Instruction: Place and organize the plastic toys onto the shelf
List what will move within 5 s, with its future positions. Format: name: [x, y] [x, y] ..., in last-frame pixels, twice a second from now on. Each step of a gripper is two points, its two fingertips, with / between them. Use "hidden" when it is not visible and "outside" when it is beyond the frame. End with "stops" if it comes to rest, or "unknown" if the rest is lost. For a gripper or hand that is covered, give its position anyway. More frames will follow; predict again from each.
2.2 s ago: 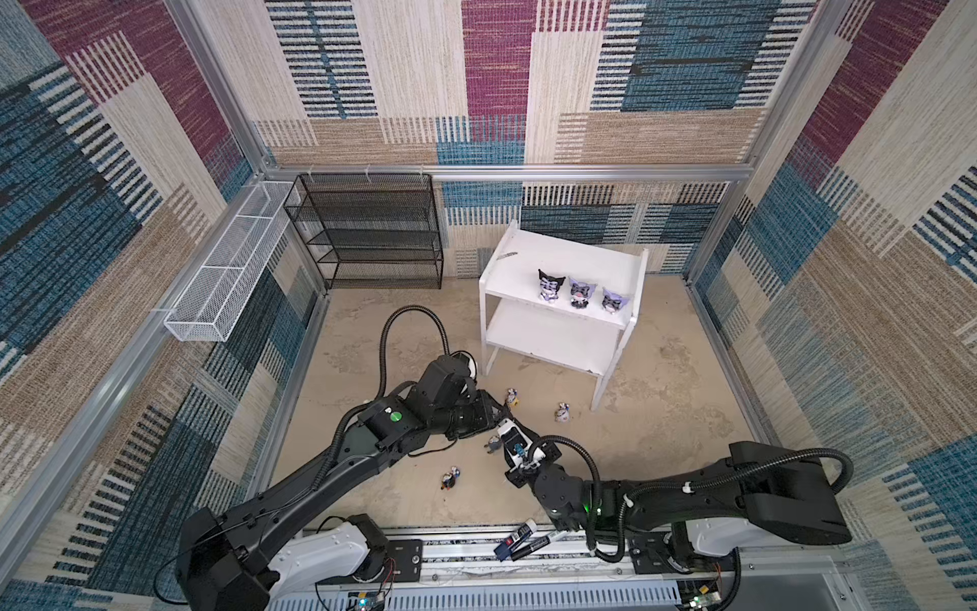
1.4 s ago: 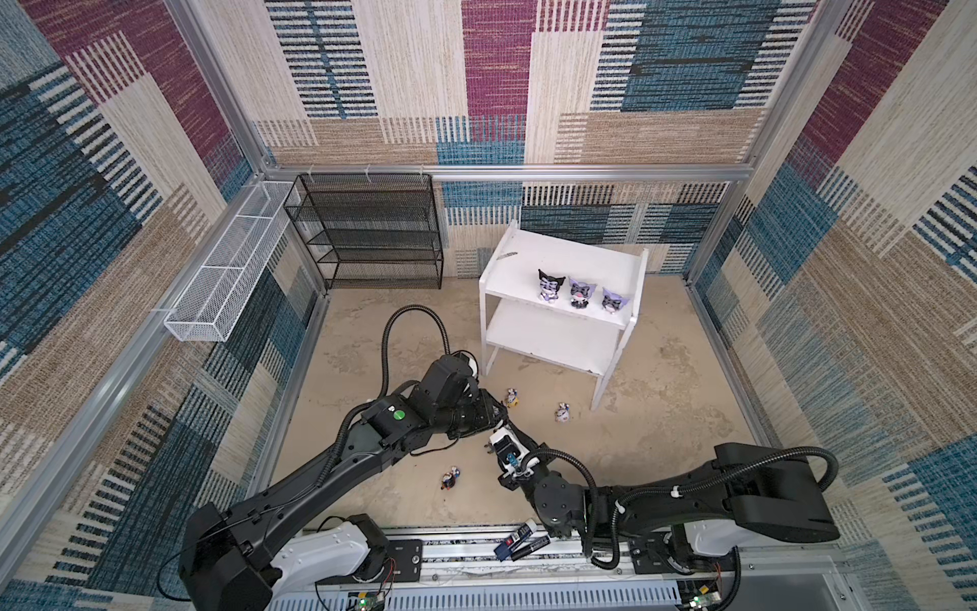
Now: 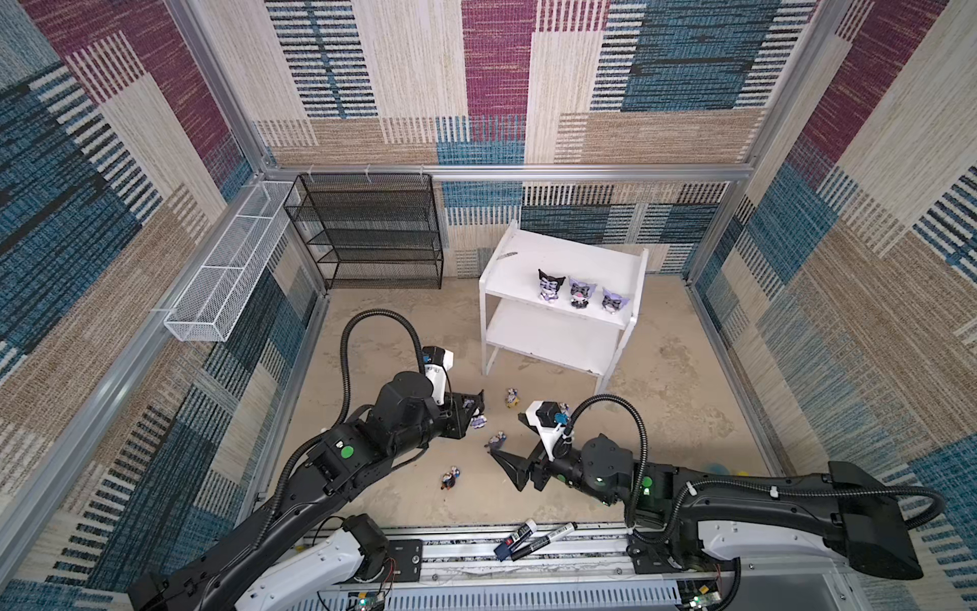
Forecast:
black-eared purple Kuromi figure: [476, 415] [480, 375] [511, 312] [527, 290] [519, 283] stops
robot's left gripper: [469, 399]/[479, 400] [470, 358]/[481, 363] [507, 302]/[519, 310] [522, 280]/[534, 289] [510, 273]/[522, 280] [511, 272]/[523, 279] [514, 271]/[526, 278] [514, 269]/[525, 275] [514, 268]/[525, 274] [509, 265]/[530, 277] [490, 256]/[530, 277]
robot's right gripper: [492, 450]/[519, 417] [505, 465]/[529, 430] [557, 454]/[577, 421] [571, 444]/[596, 413] stops

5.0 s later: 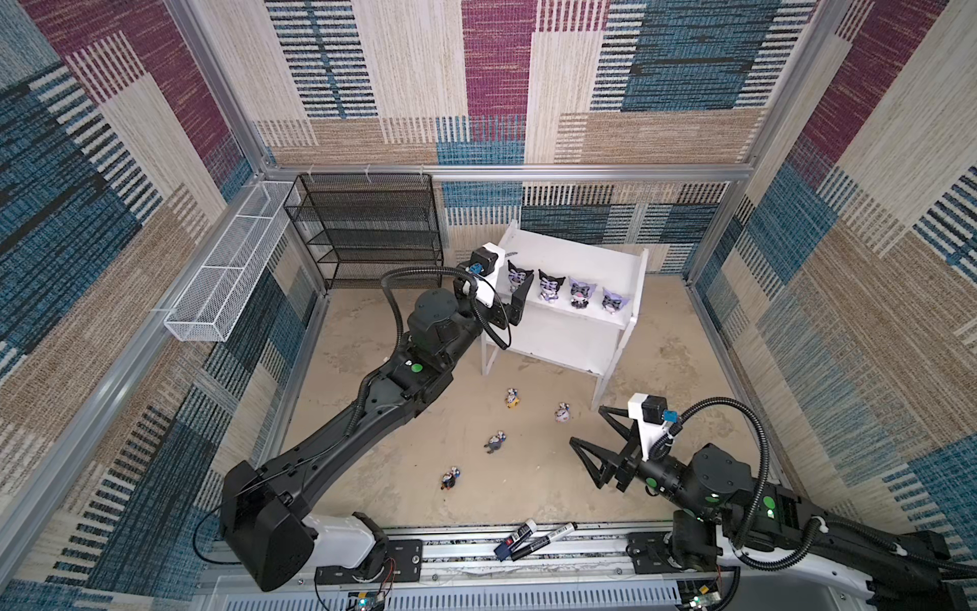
small white and purple figure: [562, 411] [562, 411] [562, 411] [562, 411] [562, 411] [562, 411] [560, 411] [556, 411] hidden hidden [513, 434]
robot's left gripper: [493, 256]/[531, 276] [442, 313]/[488, 334] [423, 383]/[464, 395] [419, 393]/[459, 404] stops
robot's right gripper: [571, 440]/[598, 411] [542, 459]/[572, 431] [532, 446]/[568, 440] [559, 433]/[583, 436] [557, 429]/[580, 433] [552, 415]/[574, 420] [549, 409]/[567, 413] [535, 413]/[549, 412] [518, 406]/[532, 403] [502, 411]/[513, 403] [507, 439]/[516, 426]

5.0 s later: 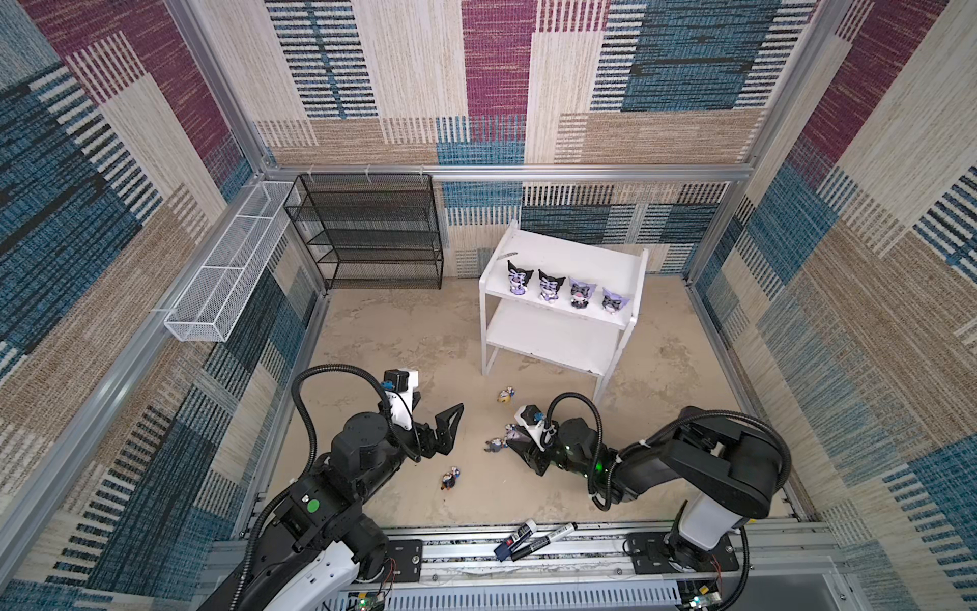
small black and red figure: [450, 478] [450, 478] [450, 478] [450, 478] [450, 478] [449, 485] [443, 512] [443, 512] [444, 513] [448, 510] [450, 506]
robot's left gripper: [423, 395]/[462, 406] [428, 396]/[467, 407] [432, 403]/[470, 413] [415, 429]/[455, 428] [366, 440]/[409, 425] [353, 444]/[397, 427] [372, 451]/[415, 436] [408, 488]/[440, 472] [419, 519]/[450, 502] [436, 511]/[449, 503] [455, 475]/[465, 470]
robot's right gripper: [508, 440]/[518, 426] [519, 428]/[541, 415] [518, 430]/[540, 418] [507, 437]/[525, 423] [446, 452]/[451, 444] [446, 472]/[449, 464] [447, 501]/[451, 493] [482, 484]/[487, 477] [501, 470]/[508, 462] [502, 472]/[512, 458] [498, 480]/[508, 465]

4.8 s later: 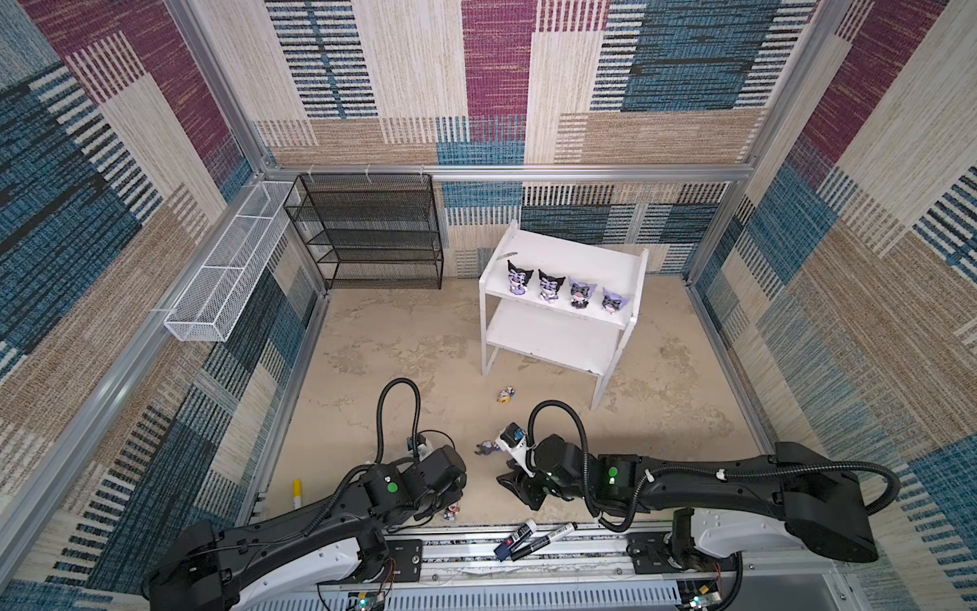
small black and red figure: [450, 509] [450, 506] hidden hidden hidden hidden hidden [545, 405] [579, 374] [592, 363] [596, 360]
robot's left gripper: [446, 491]/[457, 485] [441, 476]/[465, 469] [442, 499]/[465, 498] [449, 498]/[468, 503] [447, 500]/[462, 506] [447, 499]/[458, 504] [474, 464]/[484, 468] [531, 410]/[541, 414] [582, 363]/[591, 369] [592, 358]/[601, 364] [597, 353]/[606, 359]
robot's right gripper: [498, 480]/[508, 465] [500, 483]/[516, 460] [507, 476]/[525, 453] [512, 472]/[533, 448] [526, 482]/[551, 452] [531, 484]/[556, 455] [532, 485]/[557, 455] [569, 449]/[601, 445] [609, 428]/[639, 443] stops

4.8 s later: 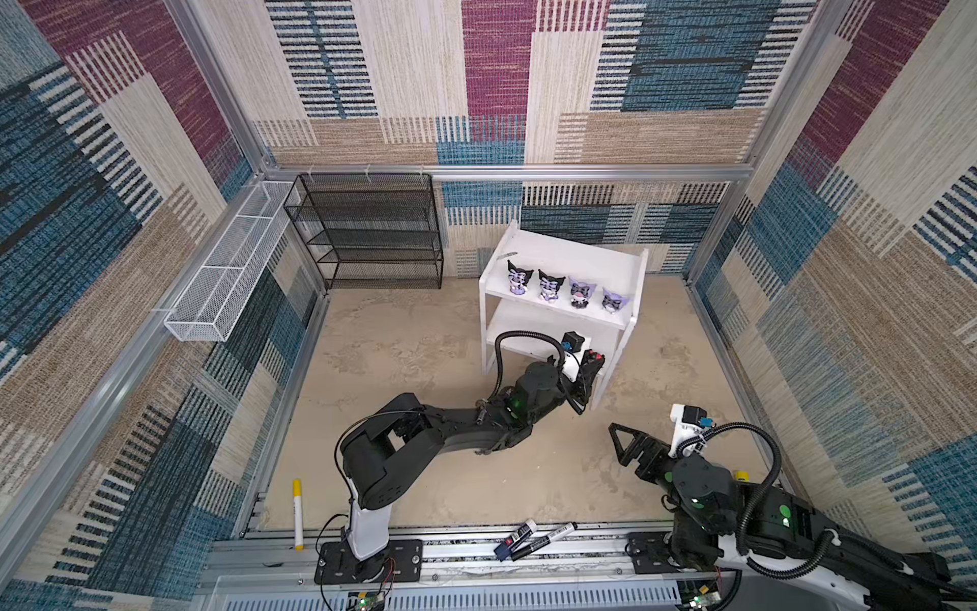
robot's left gripper: [596, 354]/[604, 360] [598, 354]/[607, 360] [594, 351]/[609, 360] [587, 345]/[609, 358] [545, 353]/[579, 375] [466, 404]/[505, 423] [435, 437]/[475, 447] [412, 444]/[453, 448] [414, 453]/[455, 457] [439, 462]/[476, 465] [445, 460]/[481, 461]
robot's right gripper: [611, 427]/[639, 439] [611, 426]/[639, 438] [611, 427]/[639, 438] [610, 427]/[639, 437] [596, 431]/[626, 435] [534, 461]/[563, 453] [499, 445]/[513, 440] [491, 435]/[497, 432] [492, 439]/[497, 436] [502, 443]/[507, 439] [489, 458]/[494, 453]

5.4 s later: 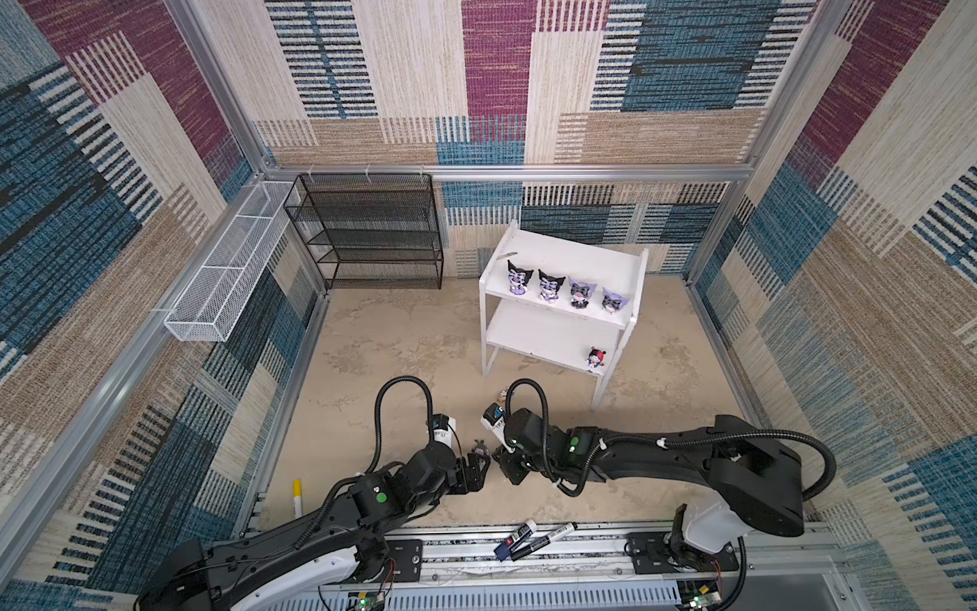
robot's left gripper: [457, 462]/[489, 460] [475, 453]/[497, 448] [473, 453]/[495, 447] [476, 453]/[486, 449] [481, 443]/[491, 441] [508, 407]/[517, 409] [547, 368]/[557, 371] [570, 352]/[580, 355] stops
robot's right gripper: [494, 457]/[498, 452] [509, 456]/[517, 447] [519, 464]/[534, 443] [524, 475]/[540, 449] [529, 472]/[548, 446] [560, 452]/[596, 447] [589, 434]/[623, 443] [601, 426]/[631, 436] [609, 422]/[638, 432] stops

